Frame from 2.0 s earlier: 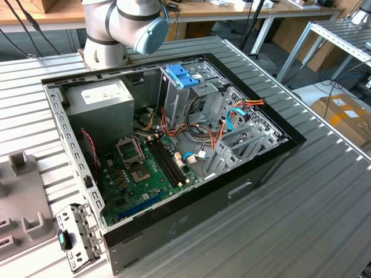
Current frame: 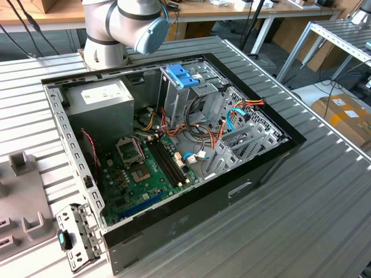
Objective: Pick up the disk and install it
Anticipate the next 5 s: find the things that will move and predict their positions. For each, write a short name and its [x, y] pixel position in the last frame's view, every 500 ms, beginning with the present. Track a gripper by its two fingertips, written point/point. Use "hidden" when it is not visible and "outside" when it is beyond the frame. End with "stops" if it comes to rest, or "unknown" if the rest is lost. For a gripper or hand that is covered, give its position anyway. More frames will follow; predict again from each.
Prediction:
hard disk in blue caddy: hidden hidden hidden hidden [3, 93] [8, 83] [14, 73] [19, 63] [23, 55] [24, 53] [24, 51]
gripper: outside outside outside outside outside outside outside outside [6, 24]/[8, 33] [4, 20]/[7, 29] [4, 20]/[7, 29]

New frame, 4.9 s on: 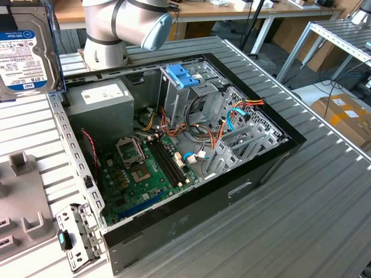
hard disk in blue caddy: [23, 52] [28, 50] [37, 49] [52, 48] [68, 46] [84, 44] [100, 43] [117, 41] [134, 40] [150, 39] [161, 37]
gripper: [4, 20]/[7, 29] [7, 20]/[9, 29] [21, 19]/[24, 28] [41, 18]/[44, 26] [65, 16]/[69, 25] [81, 16]/[86, 24] [99, 15]/[104, 23] [118, 14]/[123, 21] [134, 13]/[139, 20] [149, 12]/[155, 19] [164, 12]/[170, 18]

